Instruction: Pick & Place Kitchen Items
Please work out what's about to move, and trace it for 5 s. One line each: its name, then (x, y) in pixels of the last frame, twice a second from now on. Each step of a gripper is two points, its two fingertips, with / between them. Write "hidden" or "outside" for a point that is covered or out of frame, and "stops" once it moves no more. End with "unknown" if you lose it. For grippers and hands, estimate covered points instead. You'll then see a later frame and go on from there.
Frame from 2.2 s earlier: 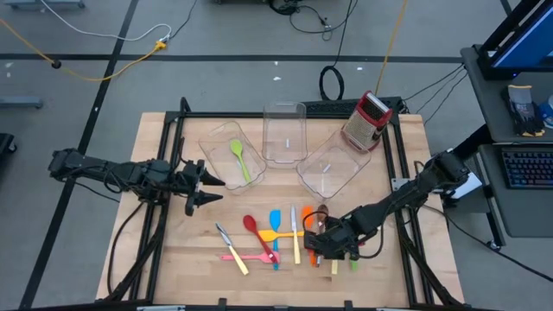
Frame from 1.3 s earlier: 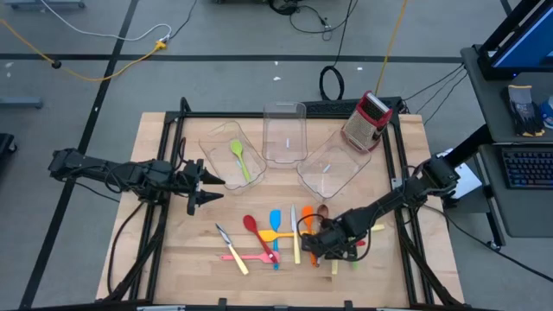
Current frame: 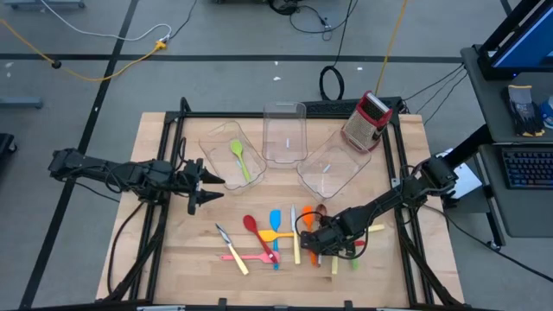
brown wooden spoon: (321, 235) (319, 235) (317, 236) (295, 203) (273, 171) (268, 164) (267, 168) (268, 171) (267, 171) (258, 165) (243, 148)
robot's left gripper: (225, 182)/(224, 195) (225, 182)/(224, 195) (226, 182)/(224, 194) (225, 167)/(225, 178) (235, 170)/(233, 175) (263, 175)/(262, 178) (280, 176)/(284, 181) (274, 175)/(278, 180) (276, 176)/(276, 176) (268, 170)/(269, 171) (249, 150)/(249, 150)
robot's right gripper: (318, 254)/(320, 254) (319, 253)/(320, 254) (315, 256)/(317, 256) (283, 222)/(284, 223) (269, 190)/(269, 189) (268, 189)/(269, 188) (269, 193)/(269, 192) (270, 196)/(271, 195) (270, 195)/(271, 194) (274, 200)/(275, 197) (275, 202)/(276, 198)

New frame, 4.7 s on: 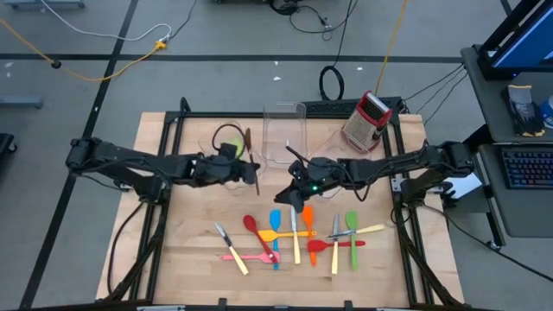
brown wooden spoon: (252, 161) (238, 143) (231, 140) (226, 137) (224, 136) (222, 140) (225, 150) (230, 158) (233, 161) stops
robot's left gripper: (259, 164)/(260, 164) (246, 142)/(246, 141) (235, 142)/(236, 142) (232, 139)/(232, 139) (228, 140)/(229, 139) (225, 141)/(225, 140) (231, 153)/(231, 153) (233, 159)/(234, 158) (238, 164)/(239, 164) (234, 166)/(235, 165) (235, 168)/(237, 167)
robot's right gripper: (275, 200)/(276, 197) (277, 205)/(277, 201) (282, 205)/(281, 201) (300, 191)/(299, 187) (317, 187)/(317, 183) (328, 191)/(328, 187) (332, 191)/(332, 187) (332, 191)/(332, 187) (332, 191)/(332, 187) (330, 194)/(330, 190) (334, 190)/(334, 186)

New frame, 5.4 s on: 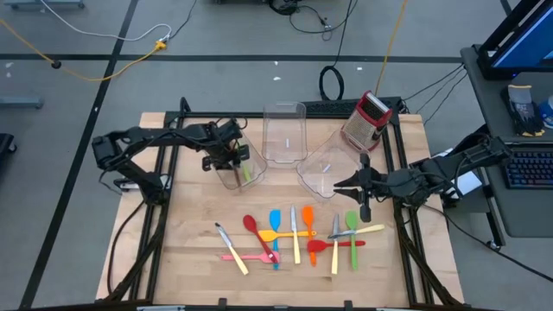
robot's left gripper: (233, 169)/(240, 167) (236, 155)/(243, 152) (236, 143)/(242, 142) (239, 163)/(243, 164) (243, 182)/(246, 184) (244, 217)/(249, 217) (241, 237)/(247, 236) (242, 244)/(249, 241) (256, 244)/(263, 239) (260, 247)/(267, 242) (257, 242)/(264, 237)

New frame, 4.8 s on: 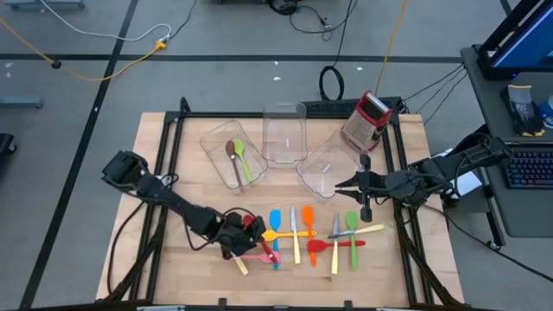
red spoon: (259, 238) (259, 238) (259, 238) (260, 237) (261, 236) (260, 234) (258, 232) (256, 213) (251, 176) (225, 151) (229, 154)
orange spoon: (310, 234) (310, 234) (310, 234) (310, 236) (311, 242) (310, 245) stops
robot's left gripper: (257, 245)/(265, 239) (256, 242)/(263, 236) (259, 244)/(266, 239) (258, 243)/(265, 239) (261, 238)/(262, 237) (262, 236)/(263, 236) (262, 233)/(263, 233) (262, 215)/(262, 214) (257, 176)/(257, 176) (230, 152)/(231, 152) (232, 150)/(233, 149)

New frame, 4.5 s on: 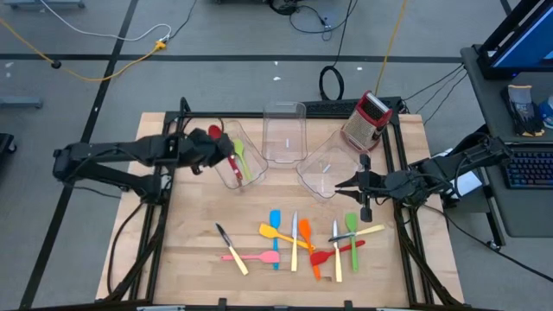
red spoon: (225, 151) (229, 154) (234, 157) (235, 159) stops
robot's left gripper: (230, 152)/(231, 152) (232, 150)/(233, 149) (235, 157)/(236, 157) (236, 160)/(237, 160) (238, 161)/(239, 161) (236, 162)/(241, 161) (236, 158)/(245, 157) (243, 157)/(250, 155) (247, 182)/(254, 180) (243, 210)/(250, 207) (244, 236)/(251, 232)

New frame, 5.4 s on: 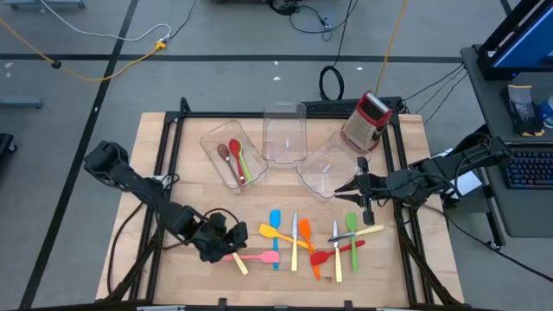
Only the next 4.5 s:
knife with cream handle: (232, 249) (232, 249) (232, 249) (232, 249) (232, 249) (232, 248) (233, 237) (237, 231) (258, 221) (277, 205)
pink spatula: (252, 257) (252, 257) (252, 257) (252, 257) (252, 257) (252, 257) (252, 252) (251, 247) stops
robot's left gripper: (238, 250)/(247, 246) (225, 251)/(234, 246) (224, 247)/(233, 243) (225, 249)/(234, 244) (230, 252)/(239, 248) (229, 249)/(235, 246) (233, 240)/(235, 239) (238, 229)/(239, 229) (262, 224)/(263, 224) (282, 203)/(282, 202)
robot's right gripper: (335, 196)/(335, 192) (335, 196)/(335, 192) (335, 196)/(335, 192) (335, 196)/(335, 192) (335, 196)/(335, 192) (335, 196)/(335, 193) (335, 196)/(335, 193) (336, 201)/(336, 198) (336, 204)/(336, 201) (322, 219)/(321, 213)

